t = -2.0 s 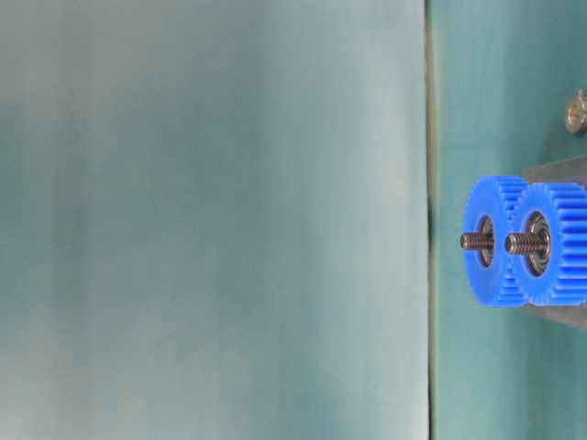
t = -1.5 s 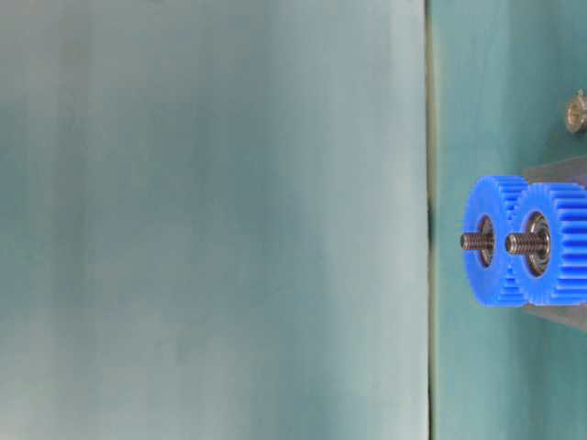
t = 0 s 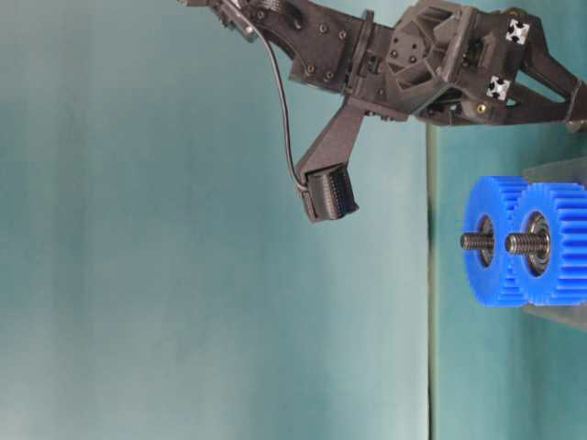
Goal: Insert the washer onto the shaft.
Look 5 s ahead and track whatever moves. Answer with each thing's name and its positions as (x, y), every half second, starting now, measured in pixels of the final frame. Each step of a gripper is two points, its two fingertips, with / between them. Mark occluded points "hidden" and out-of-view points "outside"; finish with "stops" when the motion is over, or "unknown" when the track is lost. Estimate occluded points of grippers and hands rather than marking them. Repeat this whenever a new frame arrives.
metal washer: (577, 114) (577, 114) (577, 113) (508, 135) (428, 215) (450, 237) (463, 240) (476, 241) (483, 241) stops
robot's right gripper: outside/(543, 119) outside/(549, 121) (585, 120)/(565, 121) (509, 131)/(493, 131) (412, 232)/(402, 227) (455, 246)/(442, 241) (468, 252)/(454, 247) (470, 253)/(450, 246) (447, 228)/(418, 220) (506, 107)/(467, 118) outside/(582, 106)

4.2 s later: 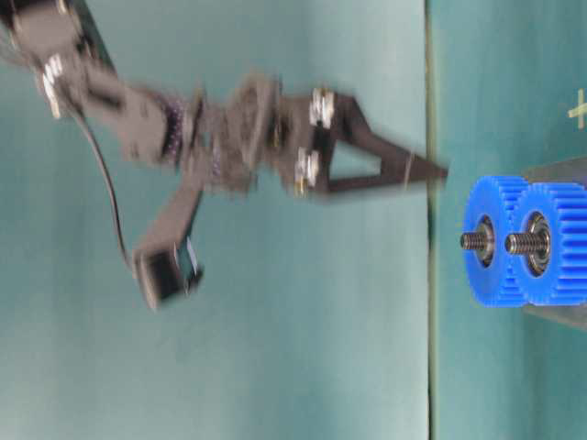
metal washer: hidden hidden hidden hidden hidden hidden hidden (500, 241) (521, 243) (534, 244) (537, 244)
robot's right gripper: (438, 187)/(411, 184) (566, 91)/(516, 108) outside outside outside (569, 84)/(547, 90) (459, 218)/(444, 216) (505, 257)/(485, 255) (532, 255)/(510, 252) (539, 247)/(484, 241) (473, 225)/(433, 224)

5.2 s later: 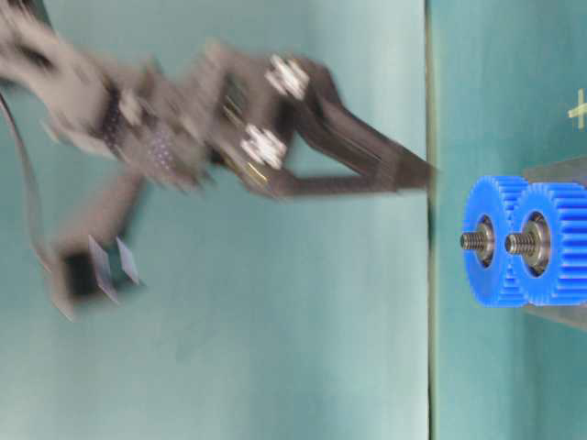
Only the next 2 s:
robot's right gripper: (434, 195)/(401, 199) (338, 115)/(329, 125) (298, 66)/(298, 67) (357, 1)/(357, 2) outside

